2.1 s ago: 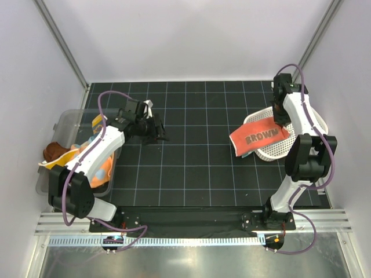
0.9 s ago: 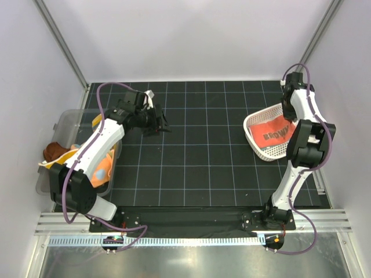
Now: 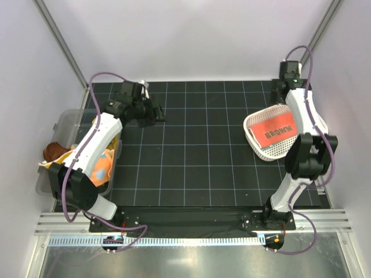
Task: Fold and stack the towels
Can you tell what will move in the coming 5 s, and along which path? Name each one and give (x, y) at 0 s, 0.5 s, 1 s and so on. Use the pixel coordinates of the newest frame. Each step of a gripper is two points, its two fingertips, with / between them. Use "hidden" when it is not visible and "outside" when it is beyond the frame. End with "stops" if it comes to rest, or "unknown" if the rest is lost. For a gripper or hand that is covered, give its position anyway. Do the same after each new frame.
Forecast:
orange polka-dot towel: (95, 167) (95, 167) (95, 167) (95, 167) (100, 147) (110, 116) (174, 109) (181, 131) stops
robot's left gripper: (154, 123)/(165, 119) (86, 130)/(97, 122) (81, 164)/(89, 160) (71, 148)/(77, 145) (82, 164)/(83, 163) (109, 63)/(109, 63) (173, 114)/(173, 114) (171, 160)/(171, 160) (169, 163)/(169, 163) stops
robot's right gripper: (277, 102)/(298, 104) (208, 108)/(227, 108) (199, 111)/(217, 111) (203, 110)/(222, 109) (203, 107)/(222, 106) (207, 106)/(226, 105) (211, 115)/(230, 114) (197, 134)/(208, 138) (198, 155)/(209, 162) (190, 157)/(197, 165) (189, 157)/(191, 160)

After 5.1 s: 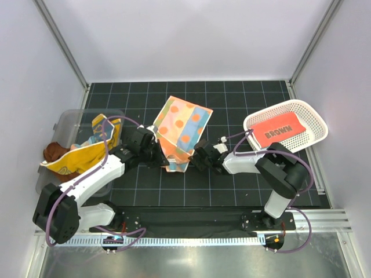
orange polka-dot towel: (181, 132) (188, 123) (197, 136) (207, 144) (202, 132) (202, 125) (206, 135) (207, 139) (209, 142) (209, 142) (210, 144)
robot's left gripper: (169, 163)/(169, 163) (169, 127)/(169, 127) (173, 109)/(173, 109) (177, 118)/(177, 118) (171, 86)/(171, 86) (178, 95)/(178, 95) (186, 123)/(186, 123) (190, 147)/(190, 147) (191, 152)/(191, 152) (192, 153)/(192, 153) (194, 158)/(194, 158)
robot's right gripper: (190, 158)/(190, 159) (211, 116)/(211, 116) (229, 101)/(229, 101) (236, 101)/(236, 101) (218, 74)/(218, 74) (217, 82)/(217, 82) (227, 112)/(227, 112) (230, 136)/(230, 136) (231, 140)/(231, 140) (232, 138)/(232, 138) (234, 145)/(234, 145)

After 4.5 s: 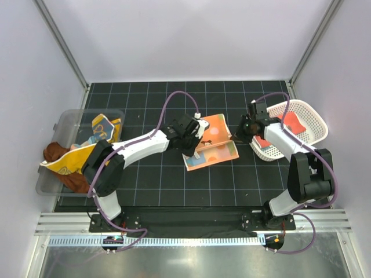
orange polka-dot towel: (209, 142) (210, 145) (210, 146) (210, 146) (209, 147) (209, 148) (209, 148) (198, 147) (190, 147) stops
robot's left gripper: (193, 153)/(193, 153) (194, 157)/(194, 157) (197, 156)/(197, 156) (195, 164)/(195, 164) (178, 168)/(183, 172) (167, 137)/(173, 137) (175, 136)/(180, 136) (168, 126)/(169, 126) (155, 132)/(162, 131) (161, 158)/(167, 157) (161, 161)/(162, 161)
robot's right gripper: (233, 138)/(233, 139) (234, 144)/(234, 144) (238, 140)/(238, 140) (237, 151)/(238, 151) (241, 154)/(246, 157) (229, 145)/(234, 147) (212, 153)/(217, 154) (193, 157)/(197, 158) (193, 150)/(199, 150) (212, 167)/(219, 168) (213, 169)/(215, 170)

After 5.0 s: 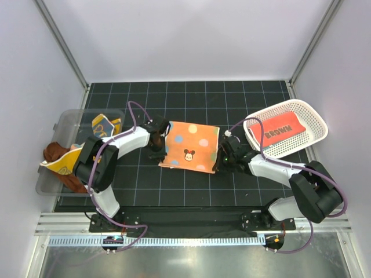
orange polka-dot towel: (190, 147) (190, 147) (190, 147) (189, 147) (187, 148) (185, 148) (184, 148) (182, 148) stops
robot's left gripper: (161, 161)/(162, 161) (162, 160)/(162, 160) (162, 155)/(162, 155) (160, 156)/(160, 156) (156, 156)/(156, 156) (156, 161)/(156, 161) (156, 161)/(156, 161) (154, 153)/(154, 153) (150, 160)/(150, 160) (147, 153)/(153, 153) (163, 136)/(169, 136)
robot's right gripper: (213, 169)/(215, 169) (214, 169)/(216, 169) (214, 168)/(215, 168) (214, 167)/(214, 167) (210, 165)/(213, 166) (207, 169)/(212, 171) (206, 171)/(207, 171) (204, 162)/(204, 162) (202, 171)/(202, 171) (204, 163)/(208, 166) (197, 163)/(200, 164)

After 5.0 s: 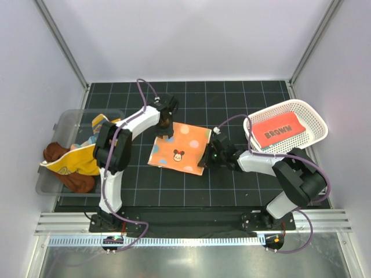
robot's left gripper: (163, 137)/(169, 137) (167, 126)/(173, 125) (168, 127)/(174, 127) (166, 117)/(173, 119) (160, 120)/(167, 121) (161, 119)/(166, 121) (164, 119)/(168, 121) (169, 120)/(169, 120) (169, 112)/(169, 112) (165, 117)/(165, 117) (157, 132)/(157, 132)
robot's right gripper: (198, 164)/(201, 165) (206, 142)/(208, 142) (209, 136)/(211, 136) (208, 129)/(215, 128) (207, 128)/(213, 127) (210, 132)/(210, 132) (212, 131)/(212, 131) (213, 131)/(213, 131) (216, 125)/(217, 125) (214, 129)/(214, 129) (208, 150)/(208, 150)

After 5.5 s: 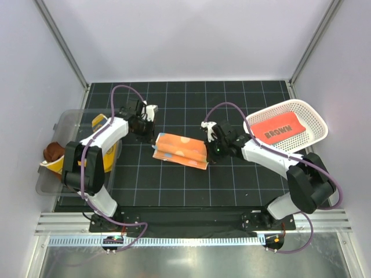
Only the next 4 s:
robot's left gripper: (155, 143)/(155, 143) (153, 146)/(154, 146) (158, 144)/(161, 144) (163, 153)/(166, 153) (166, 139)/(169, 138) (164, 141)/(168, 141) (159, 155)/(164, 154) (155, 158)/(159, 157) (152, 158)/(157, 157)
robot's right gripper: (208, 160)/(208, 160) (207, 163)/(208, 163) (204, 162)/(209, 161) (197, 167)/(201, 166) (195, 160)/(198, 159) (206, 163)/(209, 162) (207, 165)/(210, 165) (204, 160)/(215, 162) (203, 155)/(214, 159)

